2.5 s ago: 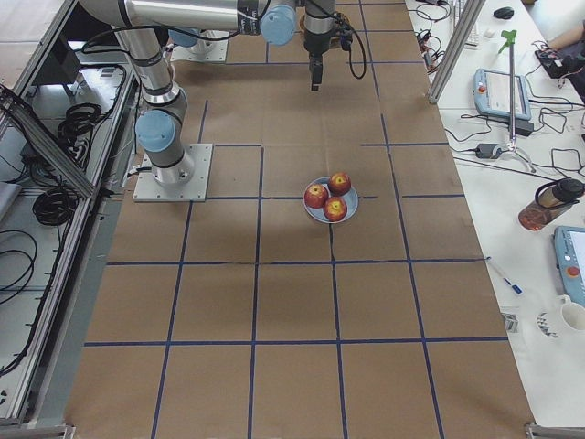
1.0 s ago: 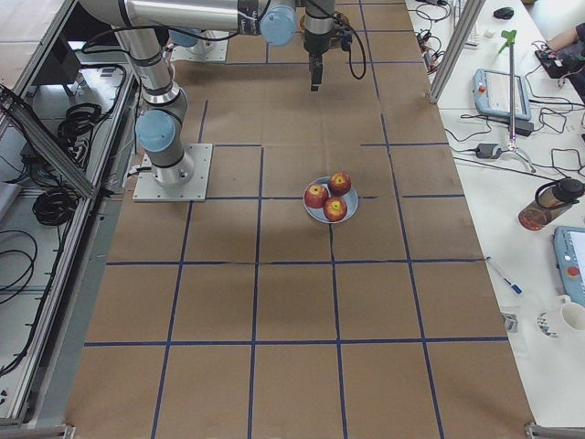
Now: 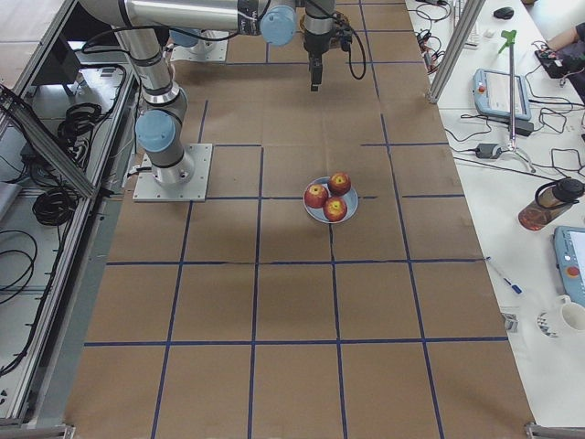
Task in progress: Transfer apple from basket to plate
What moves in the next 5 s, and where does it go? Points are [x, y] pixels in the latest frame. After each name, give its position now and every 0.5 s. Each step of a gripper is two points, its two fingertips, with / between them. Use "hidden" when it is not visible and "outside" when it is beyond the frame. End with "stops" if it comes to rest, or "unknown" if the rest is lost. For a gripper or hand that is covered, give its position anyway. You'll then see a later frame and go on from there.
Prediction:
right gripper: outside outside outside [324, 20]/[324, 12] [324, 24]/[324, 17] [324, 25]/[324, 17] [324, 17]/[324, 9] [326, 48]/[326, 40] [327, 80]/[327, 72] [326, 101]/[327, 92] [326, 98]/[326, 89]

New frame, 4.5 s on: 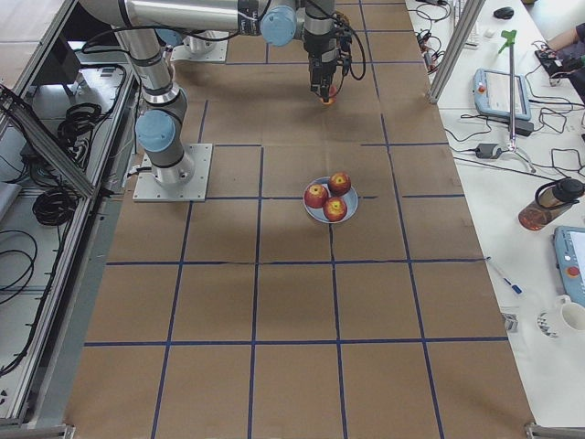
left gripper: [314, 91]/[314, 84] [314, 91]/[314, 84] [314, 91]/[314, 84] [314, 90]/[315, 83] [315, 89]/[316, 82] [320, 85]/[321, 78] [326, 82]/[326, 74] [331, 80]/[331, 73] [328, 92]/[329, 84] [326, 103]/[327, 94] [330, 105]/[331, 95]

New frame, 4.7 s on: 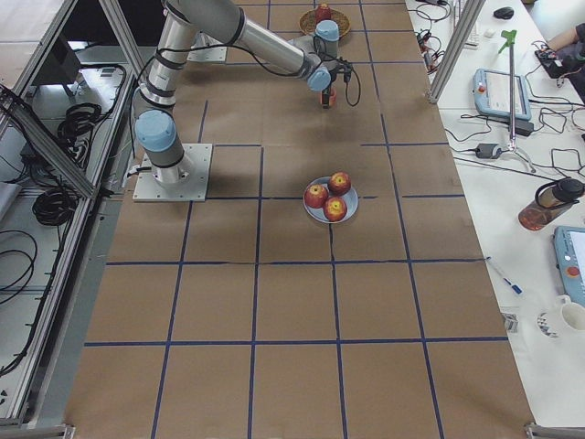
red-yellow apple: [327, 96] [333, 93] [339, 90] [338, 108] [332, 143] [330, 166] [332, 181] stops
left gripper: [325, 107]/[326, 98] [332, 104]/[333, 94] [339, 101]/[339, 90] [339, 119]/[339, 108] [334, 155]/[333, 144] [333, 178]/[332, 166] [336, 191]/[333, 180] [336, 197]/[333, 183] [335, 189]/[334, 175] [335, 162]/[337, 152] [331, 137]/[335, 130]

